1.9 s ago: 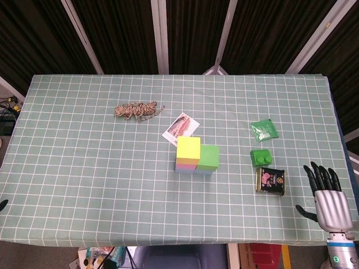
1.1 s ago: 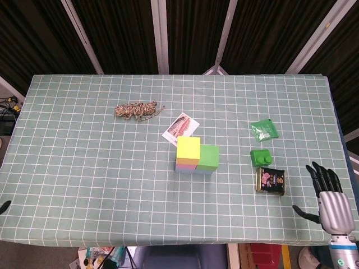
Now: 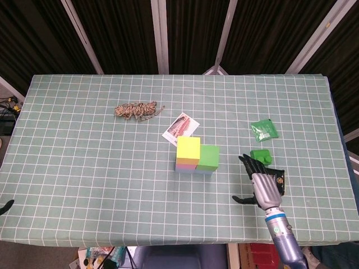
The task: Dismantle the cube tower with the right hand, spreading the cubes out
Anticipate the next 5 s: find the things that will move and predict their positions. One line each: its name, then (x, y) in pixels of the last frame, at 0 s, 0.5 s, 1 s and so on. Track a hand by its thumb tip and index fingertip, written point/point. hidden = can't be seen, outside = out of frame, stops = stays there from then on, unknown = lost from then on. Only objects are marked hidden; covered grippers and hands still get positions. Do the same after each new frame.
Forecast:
green cube: (208, 157) (208, 157) (208, 157) (208, 157) (210, 155) (225, 140) (243, 122) (221, 106) (215, 99) (215, 96) (215, 96)
light blue cube: (204, 163) (204, 163) (204, 163) (203, 163) (205, 160) (223, 144) (246, 126) (254, 119) (254, 125) (250, 135) (256, 136)
right robot hand: (232, 197)/(239, 157) (212, 189)/(219, 151) (206, 180)/(216, 145) (203, 175)/(216, 141) (203, 169)/(218, 137) (221, 153)/(236, 121) (248, 136)/(256, 100) (255, 130)/(254, 98) (253, 135)/(258, 105) (248, 143)/(260, 115) (254, 142)/(268, 108)
left robot hand: (13, 200)/(0, 161) (12, 200)/(0, 161) (7, 200)/(0, 161) (5, 199)/(0, 161) (5, 199)/(0, 161) (5, 199)/(0, 161) (4, 199)/(0, 161) (3, 199)/(0, 161) (4, 200)/(0, 162) (3, 200)/(0, 163) (1, 200)/(0, 163)

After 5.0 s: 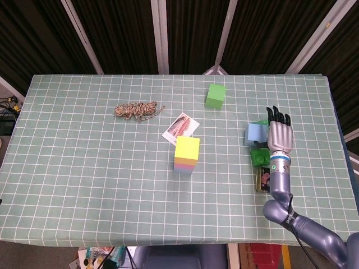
yellow cube: (187, 150) (187, 150) (187, 150) (187, 150) (187, 150) (187, 150) (186, 150) (187, 146) (191, 140) (191, 141) (146, 202)
pink cube: (185, 157) (185, 157) (185, 157) (185, 157) (185, 157) (185, 157) (185, 156) (184, 154) (190, 146) (201, 141) (188, 198)
light blue cube: (184, 162) (184, 162) (184, 162) (184, 162) (184, 162) (184, 162) (183, 161) (183, 160) (189, 152) (210, 141) (197, 148)
right robot hand: (254, 142)/(268, 108) (238, 160)/(244, 122) (225, 179)/(231, 139) (209, 184)/(215, 146) (198, 181)/(205, 143) (189, 178)/(199, 142) (185, 175)/(196, 144) (183, 170)/(195, 143) (189, 163)/(202, 133) (210, 152)/(213, 117) (202, 160)/(199, 124)

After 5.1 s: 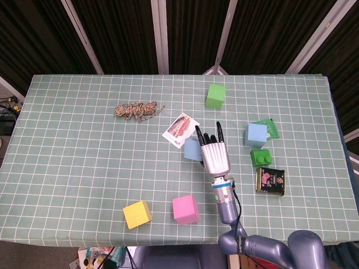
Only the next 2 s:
pink cube: (186, 210) (191, 217) stops
light blue cube: (195, 150) (203, 140) (191, 152) (192, 157) (192, 157)
right robot hand: (200, 161)/(196, 126) (204, 151)/(210, 117) (190, 163)/(199, 132) (201, 163)/(206, 125) (256, 161)/(264, 119)

